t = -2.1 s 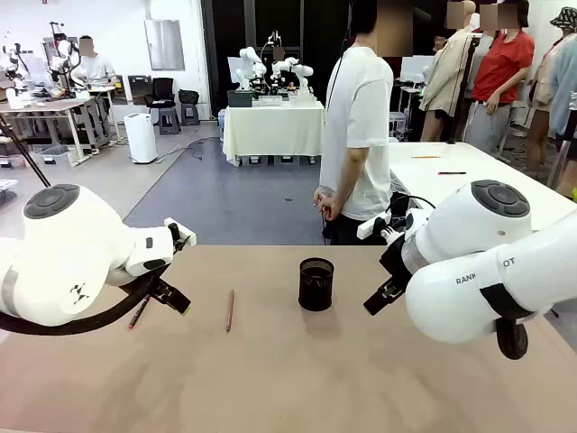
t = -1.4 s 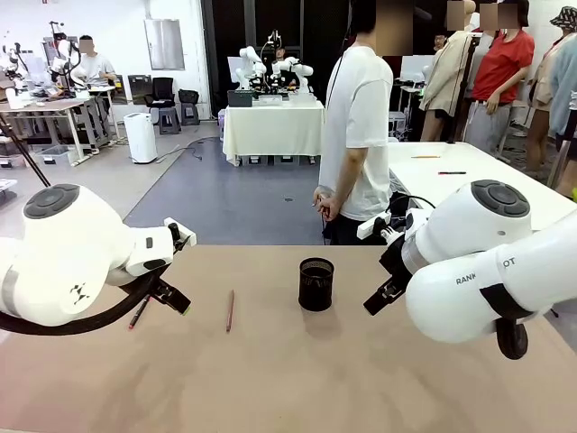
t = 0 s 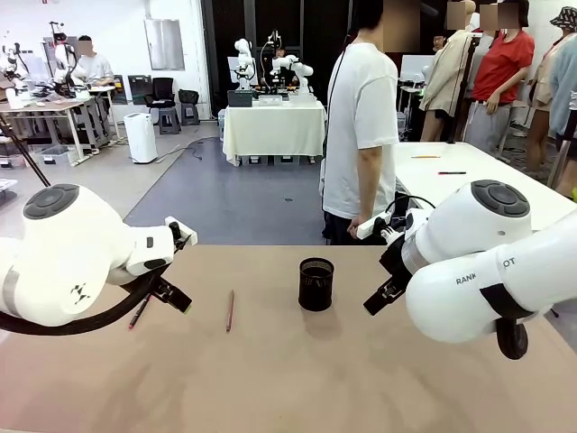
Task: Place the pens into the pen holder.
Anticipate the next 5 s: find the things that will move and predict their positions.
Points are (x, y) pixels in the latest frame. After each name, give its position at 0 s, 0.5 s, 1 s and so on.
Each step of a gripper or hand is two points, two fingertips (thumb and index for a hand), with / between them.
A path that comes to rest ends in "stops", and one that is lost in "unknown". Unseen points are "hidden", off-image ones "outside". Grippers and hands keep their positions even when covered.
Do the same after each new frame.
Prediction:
hand on the left: (363, 233)/(356, 239) (374, 234)/(367, 241) (385, 236)/(379, 242) (390, 236)/(384, 242) (392, 236)/(386, 242) stops
robot's left gripper: (185, 310)/(157, 291) (217, 299)/(193, 274) (223, 296)/(203, 268) (224, 298)/(202, 270) (229, 308)/(211, 280) (204, 285)/(195, 263) (164, 246)/(157, 222) (133, 223)/(120, 202) (117, 199)/(102, 179) (107, 181)/(91, 163) (106, 182)/(91, 163)
robot's right gripper: (396, 290)/(367, 311) (381, 290)/(353, 310) (386, 287)/(359, 306) (383, 289)/(356, 309) (376, 294)/(350, 313) (370, 271)/(351, 287) (397, 217)/(383, 231) (431, 178)/(422, 191) (464, 161)/(457, 173) (490, 176)/(485, 188) (492, 177)/(486, 190)

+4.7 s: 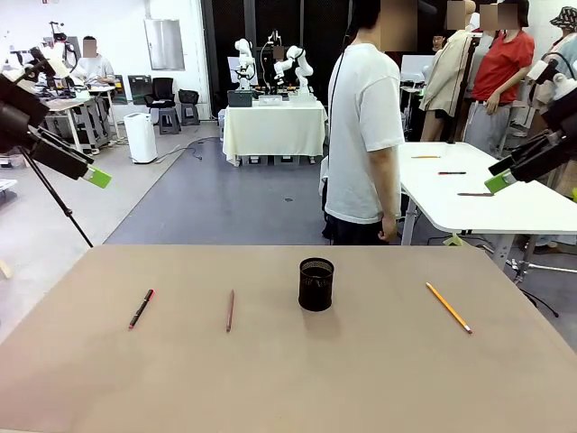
yellow pencil: (426, 157) (426, 157) (426, 157) (426, 157) (426, 157) (426, 157) (426, 157) (426, 157) (423, 148) (421, 142) (420, 142)
hand on the left: (396, 235)/(389, 242) (396, 235)/(389, 241) (397, 235)/(389, 241) (398, 235)/(390, 241) (399, 235)/(392, 242) (399, 235)/(392, 242) (395, 235)/(386, 240) (390, 235)/(380, 240) (400, 217)/(392, 223) (423, 154)/(420, 163) (428, 140)/(425, 150)
hand on the right: outside outside outside outside outside outside (414, 150)/(420, 152) (420, 156)/(428, 157) (423, 146)/(426, 149) (420, 138)/(424, 143) (419, 138)/(423, 144)
robot's left gripper: (107, 182)/(91, 163) (106, 181)/(91, 163) (106, 181)/(91, 163) (104, 187)/(87, 168) (104, 216)/(73, 200) (117, 218)/(85, 203) (120, 229)/(84, 215) (137, 251)/(100, 243) (147, 267)/(111, 260) (149, 267)/(114, 260) (152, 278)/(118, 272)

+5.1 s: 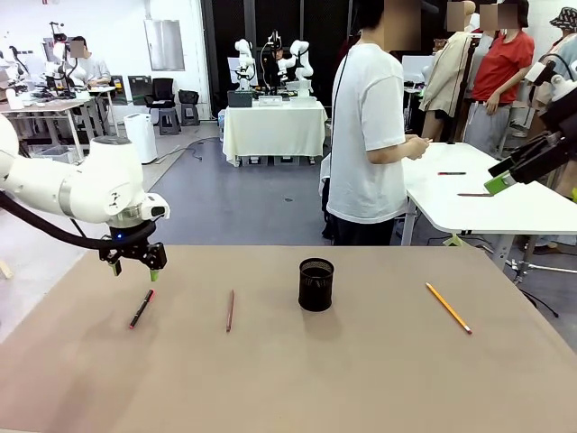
black pen with red ends: (142, 309) (142, 309) (141, 309) (140, 309) (139, 309) (160, 290) (180, 272) (210, 250) (218, 239) (234, 225) (286, 212)
yellow pencil: (420, 143) (427, 145) (426, 145) (425, 145) (424, 144) (418, 142) (412, 141) hidden hidden (408, 138) (408, 138)
black pen with red ends: (452, 173) (452, 173) (441, 166) (431, 159) (421, 152) hidden hidden hidden hidden (406, 147) (406, 147)
brown pen: (476, 194) (476, 194) (476, 194) (476, 194) (476, 194) (476, 194) (476, 194) (475, 192) (458, 178) (405, 143) (405, 143)
hand on the left: (427, 141)/(425, 151) (441, 154)/(445, 162) (438, 151)/(441, 159) (436, 147)/(438, 156) (434, 143)/(434, 152) (448, 163)/(452, 167) (463, 183)/(470, 181) (469, 195)/(478, 192) (458, 180)/(464, 178) (408, 139)/(409, 150) (409, 139)/(410, 150)
hand on the right: (418, 138)/(423, 144) (416, 144)/(420, 151) (417, 146)/(418, 154) (417, 147)/(416, 157) (418, 149)/(414, 160) outside outside outside outside (403, 149)/(402, 157) (404, 149)/(403, 157)
robot's left gripper: (152, 280)/(118, 273) (158, 291)/(124, 287) (159, 300)/(127, 295) (155, 301)/(136, 298) (148, 301)/(144, 300) (162, 292)/(158, 292) (188, 262)/(185, 262) (225, 235)/(223, 236) (228, 228)/(227, 228) (243, 213)/(242, 212) (294, 201)/(293, 199)

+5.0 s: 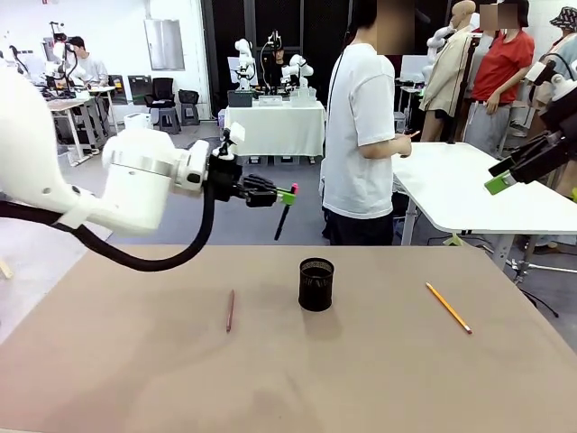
black pen with red ends: (286, 212) (314, 210) (319, 234) (316, 244) (317, 261) (319, 278) stops
yellow pencil: (408, 138) (405, 140) (401, 145) (388, 155) (382, 161) (377, 167) (337, 187) (288, 212) (301, 265) (306, 271) (308, 275)
black pen with red ends: (406, 147) (404, 145) (401, 147) (390, 155) (387, 161) (385, 169) (381, 189) (360, 198) (369, 193) (352, 192) (341, 192)
brown pen: (405, 143) (404, 143) (401, 145) (391, 153) (387, 159) (385, 167) (383, 185) (363, 190) (371, 186) (357, 185) (349, 185)
hand on the left: (409, 139)/(410, 150) (412, 138)/(412, 147) (411, 143)/(411, 151) (398, 153)/(398, 162) (389, 159)/(388, 168) (380, 164)/(379, 172) (331, 176)/(334, 185) (277, 189)/(277, 200) (298, 244)/(295, 255) (326, 207)/(322, 216) (343, 181)/(339, 190)
hand on the right: (404, 149)/(403, 157) (402, 140)/(405, 149) (397, 139)/(400, 148) (388, 147)/(392, 157) (386, 156)/(385, 166) (385, 165)/(379, 176) (382, 185)/(379, 195) (363, 189)/(357, 198) (371, 185)/(365, 194) (356, 185)/(352, 194) (345, 185)/(342, 193)
robot's left gripper: (294, 201)/(293, 199) (325, 197)/(325, 194) (327, 225)/(327, 222) (322, 233)/(322, 230) (321, 238)/(322, 232) (314, 238)/(317, 225) (276, 222)/(279, 206) (236, 215)/(233, 196) (198, 203)/(188, 185) (171, 188)/(161, 170) (151, 183)/(148, 166)

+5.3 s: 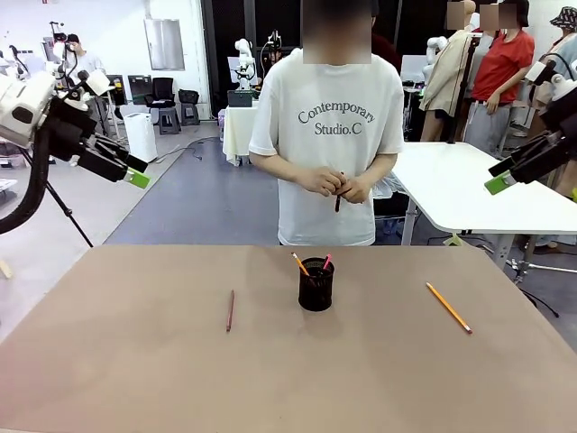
black pen with red ends: (339, 193) (321, 226) (308, 260) (313, 276) stops
brown pen: (350, 184) (359, 186) (367, 188) (362, 191) (351, 193) (335, 206) (306, 258) (311, 275) stops
hand on the left: (342, 178)/(340, 188) (319, 204)/(316, 214) (302, 228)/(298, 237) (323, 214)/(318, 222) (345, 189)/(338, 196) (329, 197)/(323, 204) (298, 236)/(294, 243) (318, 197)/(319, 206) (334, 212)/(327, 219) outside outside
hand on the right: (343, 184)/(340, 192) (356, 183)/(352, 192) (365, 183)/(361, 193) (360, 187)/(354, 195) (354, 191)/(347, 198) (358, 199)/(352, 208) (371, 217)/(369, 226) (389, 235)/(391, 244) (391, 240)/(394, 249) outside outside
robot's right gripper: (492, 178)/(487, 190) (492, 178)/(487, 190) (492, 178)/(487, 190) (492, 178)/(487, 190) (492, 178)/(487, 190) (483, 197)/(462, 205) (493, 229)/(462, 235) (494, 244)/(463, 249) (494, 244)/(462, 248) (490, 267)/(455, 268) (481, 282)/(445, 283)

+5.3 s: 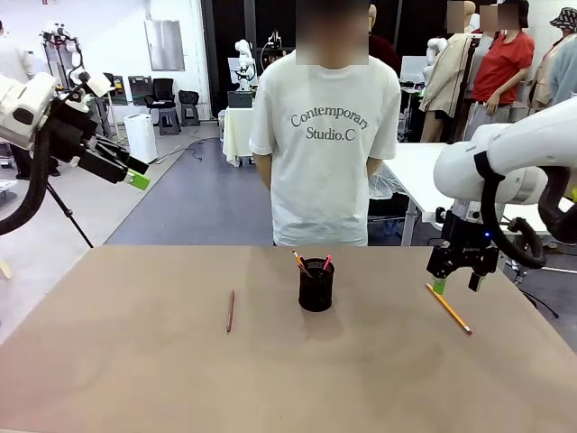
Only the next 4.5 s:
robot's right gripper: (475, 292)/(439, 293) (473, 293)/(439, 299) (470, 294)/(437, 301) (462, 294)/(430, 300) (460, 294)/(428, 300) (461, 295)/(429, 301) (459, 296)/(427, 301) (451, 294)/(429, 298) (444, 295)/(437, 297) (443, 298)/(441, 299)

